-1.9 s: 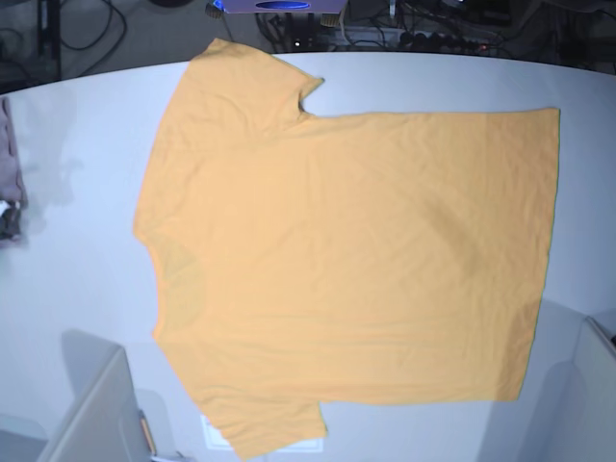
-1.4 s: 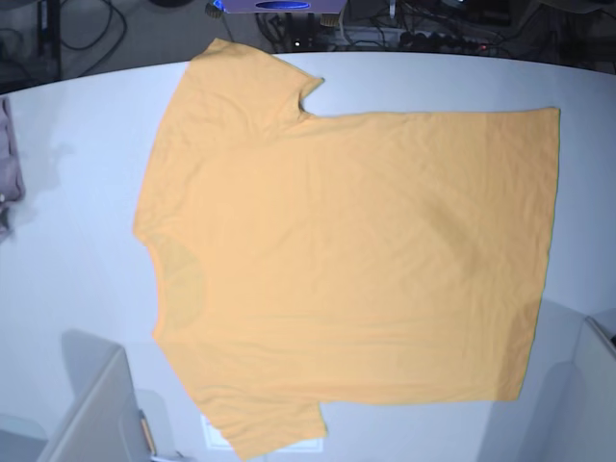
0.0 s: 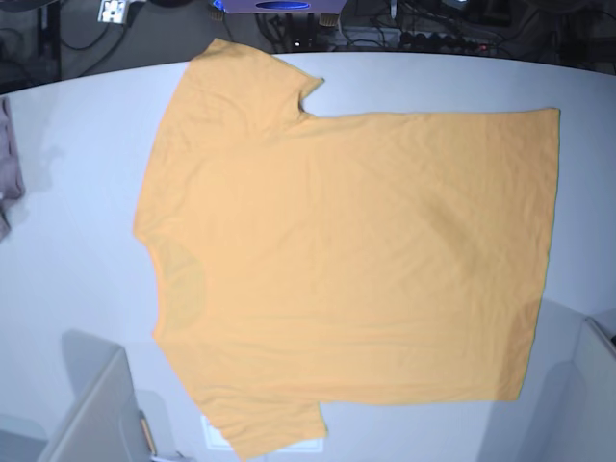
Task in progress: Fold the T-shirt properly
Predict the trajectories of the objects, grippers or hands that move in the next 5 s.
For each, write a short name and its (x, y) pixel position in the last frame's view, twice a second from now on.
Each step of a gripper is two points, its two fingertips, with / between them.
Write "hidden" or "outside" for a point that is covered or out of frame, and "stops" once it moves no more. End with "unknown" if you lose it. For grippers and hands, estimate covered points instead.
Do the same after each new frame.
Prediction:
yellow T-shirt: (339, 252) (339, 252) (339, 252) (339, 252) (339, 252) (339, 252) (339, 252) (339, 252) (341, 250) (343, 267) (344, 289)
mauve folded garment: (8, 164) (8, 164) (8, 161) (7, 155) (7, 149) (6, 144) (5, 142) (5, 142) (3, 145) (3, 153) (2, 162)
robot's left gripper: (491, 4)/(491, 4) (534, 58)/(533, 58) (571, 68)/(538, 79) (574, 81)/(543, 94) (581, 94)/(556, 112) (573, 94)/(553, 117) (551, 114)/(535, 131) (540, 129)/(538, 131) (546, 124)/(545, 124) (548, 159)/(548, 160) (559, 206)/(558, 206)
robot's right gripper: (123, 28)/(123, 28) (131, 95)/(130, 95) (157, 124)/(140, 110) (192, 112)/(175, 99) (190, 100)/(189, 99) (190, 100)/(189, 100) (190, 101)/(190, 101) (189, 102)/(189, 101) (189, 104)/(188, 103) (187, 152)/(187, 152) (180, 221)/(179, 221)

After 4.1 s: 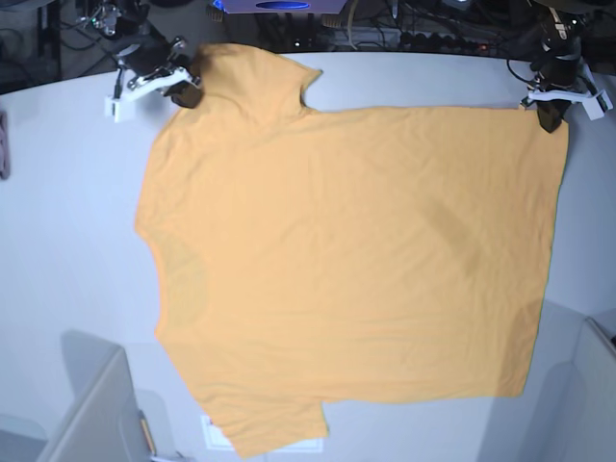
yellow T-shirt: (342, 249) (343, 271) (344, 293) (343, 303) (339, 309) stops
mauve folded garment: (3, 146) (2, 155) (2, 164) hidden hidden hidden hidden hidden hidden hidden hidden
robot's left gripper: (547, 127)/(546, 128) (548, 168)/(547, 169) (559, 216)/(558, 216) (554, 235)/(553, 236) (542, 258)/(541, 259) (534, 270)/(533, 271) (537, 277)/(536, 277) (580, 268)/(549, 294) (579, 180)/(556, 207) (560, 188)/(542, 218) (561, 202)/(547, 232)
robot's right gripper: (188, 108)/(188, 108) (182, 171)/(182, 171) (178, 238)/(178, 238) (172, 283)/(172, 283) (168, 304)/(168, 303) (172, 308)/(172, 308) (174, 307)/(171, 302) (144, 292)/(137, 277) (147, 220)/(137, 189) (154, 225)/(143, 196) (150, 234)/(140, 206)

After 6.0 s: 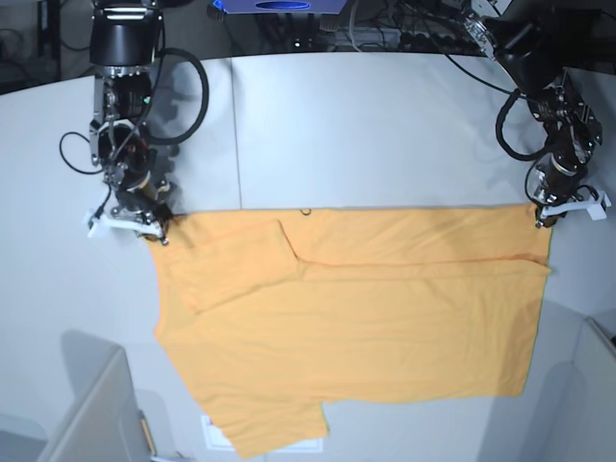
yellow T-shirt: (339, 311) (340, 302) (348, 245) (350, 211) (351, 194) stops
robot's left gripper: (543, 218)/(541, 221) (560, 230)/(559, 231) (562, 152)/(561, 153) (569, 111)/(568, 112) (566, 93)/(564, 94) (567, 96)/(566, 96) outside/(605, 123) (589, 194)/(589, 194) (583, 196)/(583, 196) stops
robot's right gripper: (154, 232)/(148, 221) (146, 226)/(146, 225) (143, 162)/(142, 161) (147, 111)/(147, 110) (150, 103)/(149, 102) (154, 108)/(146, 94) (119, 133)/(109, 111) (161, 279)/(144, 262) (172, 317)/(146, 301) (223, 325)/(193, 316) (223, 318)/(205, 314)

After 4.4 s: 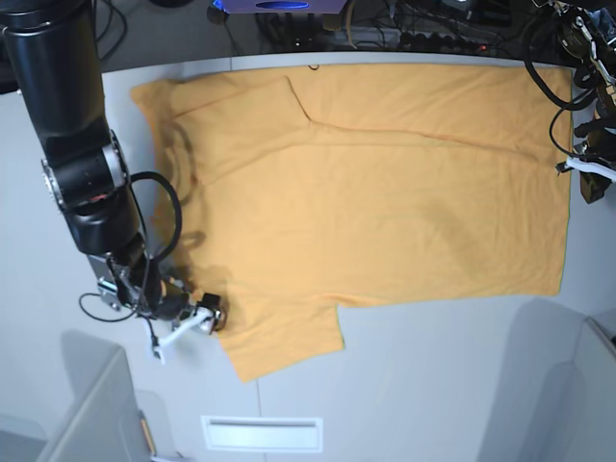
mauve folded garment: hidden hidden (9, 297) (20, 280) (27, 269) stops
robot's left gripper: (585, 197)/(584, 198) (584, 197)/(583, 197) (606, 218)/(565, 234) (584, 250)/(549, 269) (577, 272)/(539, 286) (577, 290)/(540, 304) (568, 270)/(530, 285) (580, 271)/(541, 287) (555, 262)/(555, 262) (551, 230)/(551, 230) (545, 202)/(545, 202)
robot's right gripper: (216, 325)/(186, 316) (223, 318)/(203, 314) (215, 313)/(214, 313) (214, 313)/(214, 313) (214, 313)/(213, 313) (215, 314)/(214, 314) (215, 314)/(215, 313) (217, 313)/(217, 312) (223, 311)/(222, 311) stops

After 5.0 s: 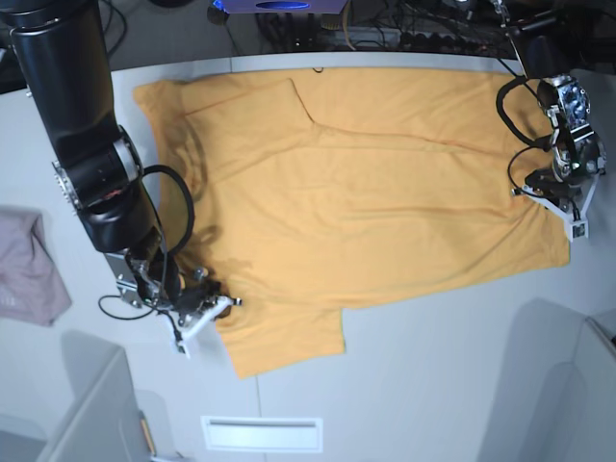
yellow T-shirt: (349, 193) (350, 193) (350, 194) (350, 195) (350, 196) (349, 196) (348, 199) (344, 201) (342, 192) (342, 181) (341, 171)
robot's left gripper: (545, 202)/(545, 202) (581, 252)/(580, 252) (597, 249)/(559, 271) (594, 277)/(555, 296) (567, 273)/(527, 288) (545, 276)/(539, 279) (539, 294)/(537, 295) (538, 315)/(535, 315) (523, 281)/(521, 281) (534, 276)/(531, 276) (535, 262)/(532, 262)
robot's right gripper: (222, 311)/(221, 311) (221, 311)/(220, 311) (216, 311)/(215, 310) (215, 310)/(214, 310) (215, 309)/(214, 309) (215, 307)/(214, 307) (205, 310)/(204, 310) (179, 320)/(178, 320) (179, 289)/(179, 289) (183, 274)/(183, 274) (174, 259)/(173, 259)

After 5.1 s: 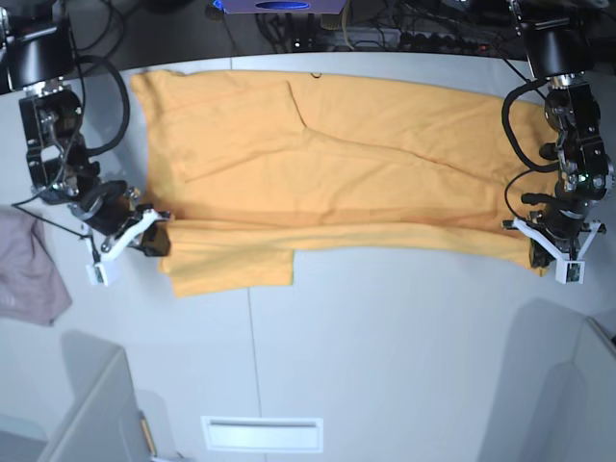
yellow T-shirt: (341, 168) (341, 157) (341, 149) (340, 147) (340, 146) stops
robot's left gripper: (535, 261)/(532, 261) (537, 244)/(535, 244) (540, 208)/(538, 208) (538, 193)/(536, 192) (540, 179)/(530, 176) (583, 193)/(538, 188) (605, 192)/(561, 190) (610, 177)/(568, 178) stops
robot's right gripper: (164, 258)/(163, 258) (152, 222)/(152, 222) (156, 179)/(155, 179) (163, 158)/(162, 158) (164, 145)/(162, 144) (148, 174)/(132, 169) (172, 168)/(152, 161) (175, 159)/(174, 159) (178, 147)/(177, 147) (181, 122)/(180, 122) (173, 110)/(173, 110)

